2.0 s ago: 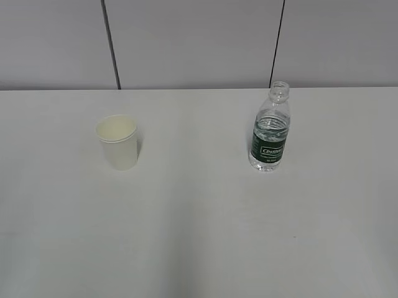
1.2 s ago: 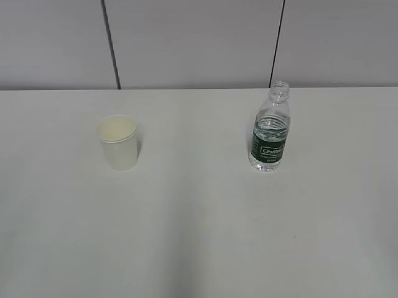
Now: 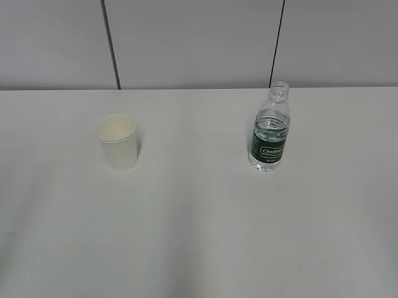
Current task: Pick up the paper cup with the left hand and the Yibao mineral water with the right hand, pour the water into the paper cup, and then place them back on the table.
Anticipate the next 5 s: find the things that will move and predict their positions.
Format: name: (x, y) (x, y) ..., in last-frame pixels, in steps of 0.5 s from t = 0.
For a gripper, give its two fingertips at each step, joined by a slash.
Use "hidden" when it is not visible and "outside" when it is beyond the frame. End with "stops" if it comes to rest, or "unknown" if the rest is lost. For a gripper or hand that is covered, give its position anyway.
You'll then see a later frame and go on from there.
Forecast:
robot's left gripper: outside outside outside outside outside outside/(29, 109) (38, 129)/(63, 135) (67, 167)/(89, 175) (69, 169)/(90, 177) (81, 154)/(108, 164) (109, 145)/(134, 155)
robot's right gripper: outside outside outside (372, 74)/outside (351, 87)/(391, 77) (333, 89)/(370, 80) (315, 106)/(349, 98) (303, 120)/(335, 112) (299, 123)/(330, 115) stops

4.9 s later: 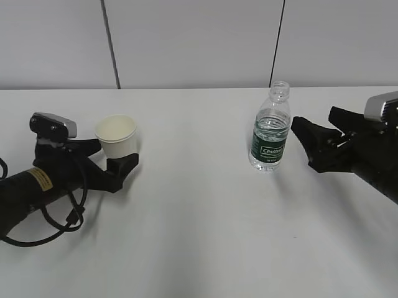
white paper cup: (118, 142) (118, 142) (118, 141) (117, 141) (117, 140) (117, 140) (117, 140) (117, 140) (121, 142) (134, 150) (155, 160)
robot's left gripper: (107, 147)/(131, 158) (112, 137)/(135, 146) (113, 138)/(133, 145) (114, 138)/(132, 144) (114, 138)/(132, 144) (114, 138)/(132, 144) (114, 138)/(132, 144) (114, 138)/(132, 144) (119, 139)/(136, 147) (133, 147)/(148, 156) (153, 156)/(167, 167)
robot's right gripper: (298, 123)/(330, 115) (298, 123)/(329, 115) (297, 125)/(328, 117) (293, 136)/(323, 127) (282, 148)/(313, 139) (268, 144)/(297, 136) (256, 138)/(283, 131) (254, 135)/(278, 128) (256, 133)/(277, 127) (255, 133)/(276, 127) (250, 136)/(270, 128)

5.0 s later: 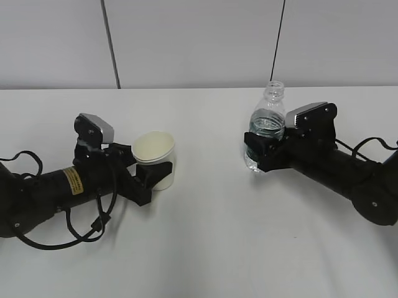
white paper cup: (155, 160) (172, 164) (190, 168) (193, 150) (198, 144) (201, 147) (203, 148) (205, 152) stops
clear water bottle with green label: (266, 129) (260, 125) (254, 121) (252, 107) (246, 97) (242, 94) (242, 94) (243, 96) (243, 97) (244, 94) (244, 94)
robot's left gripper: (153, 156)/(167, 167) (174, 161)/(187, 173) (188, 163)/(201, 176) (192, 139)/(206, 153) (198, 140)/(212, 154) (198, 141)/(212, 156) (201, 141)/(215, 156) (203, 146)/(217, 162) stops
robot's right gripper: (250, 136)/(270, 128) (249, 135)/(268, 124) (241, 133)/(258, 118) (243, 119)/(260, 102) (235, 111)/(250, 90) (232, 110)/(243, 85) (232, 110)/(242, 84) (234, 111)/(241, 83) (235, 110)/(241, 81) (238, 106)/(243, 77) (239, 105)/(242, 77)

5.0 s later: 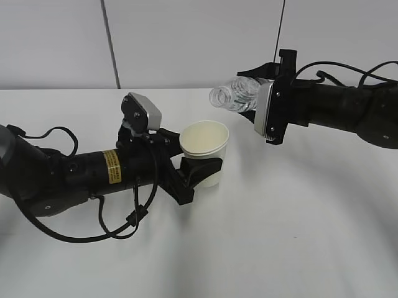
white paper cup: (205, 153) (204, 152) (204, 151) (204, 150) (209, 149) (213, 149) (214, 150) stops
robot's left gripper: (203, 147)/(217, 163) (203, 147)/(217, 163) (203, 147)/(217, 163) (202, 144)/(216, 158) (203, 140)/(217, 154) (211, 142)/(226, 157) (210, 144)/(225, 159) stops
robot's right gripper: (239, 105)/(242, 77) (241, 103)/(243, 74) (242, 101)/(243, 73) (242, 97)/(244, 69) (242, 97)/(244, 69) (243, 97)/(243, 69) (243, 97)/(243, 69) (243, 96)/(243, 69) (244, 95)/(243, 68) stops

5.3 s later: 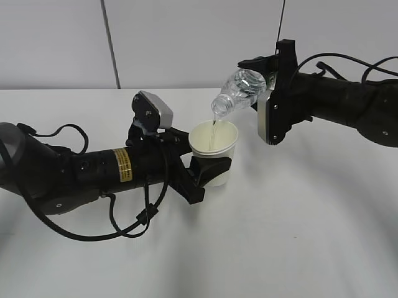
white paper cup: (214, 153) (214, 153) (214, 153) (214, 153) (213, 154) (213, 154) (210, 150) (208, 148) stops
clear water bottle with green label: (246, 87) (246, 87) (246, 87) (246, 87) (246, 87) (247, 86) (249, 83) (249, 79) (251, 77) (254, 78) (257, 79)
robot's left gripper: (211, 146)/(225, 162) (211, 146)/(225, 162) (211, 147)/(225, 162) (210, 147)/(225, 162) (210, 147)/(225, 162) (211, 147)/(225, 163) (209, 144)/(224, 159) (205, 141)/(221, 154) stops
robot's right gripper: (246, 92)/(245, 65) (246, 92)/(244, 65) (246, 92)/(244, 65) (246, 91)/(244, 64) (246, 91)/(244, 64) (246, 91)/(244, 64) (244, 92)/(246, 63) (241, 92)/(249, 63) (239, 90)/(253, 66) (241, 92)/(258, 75) (242, 93)/(261, 81)

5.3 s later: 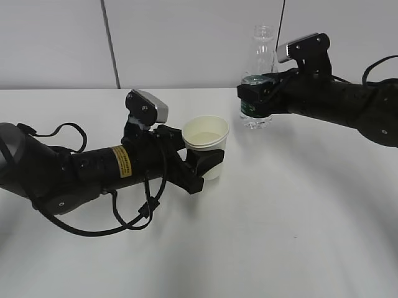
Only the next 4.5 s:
white paper cup: (206, 147) (176, 134) (146, 121) (133, 118) (120, 115) (115, 120) (114, 125) stops
clear water bottle with green label: (259, 80) (261, 78) (263, 75) (264, 80) (266, 85) (266, 87) (266, 87) (266, 87) (264, 91) (262, 97)
robot's left gripper: (203, 141)/(219, 154) (185, 132)/(201, 143) (143, 118)/(159, 125) (125, 117)/(142, 126) (114, 113)/(132, 119) (113, 118)/(131, 124) (109, 123)/(128, 128) stops
robot's right gripper: (243, 91)/(263, 82) (245, 88)/(264, 80) (247, 85)/(267, 78) (250, 94)/(270, 89) (251, 95)/(271, 91) (251, 95)/(271, 92) (251, 95)/(271, 92) (251, 95)/(271, 92) (251, 97)/(271, 94) (248, 105)/(267, 101)

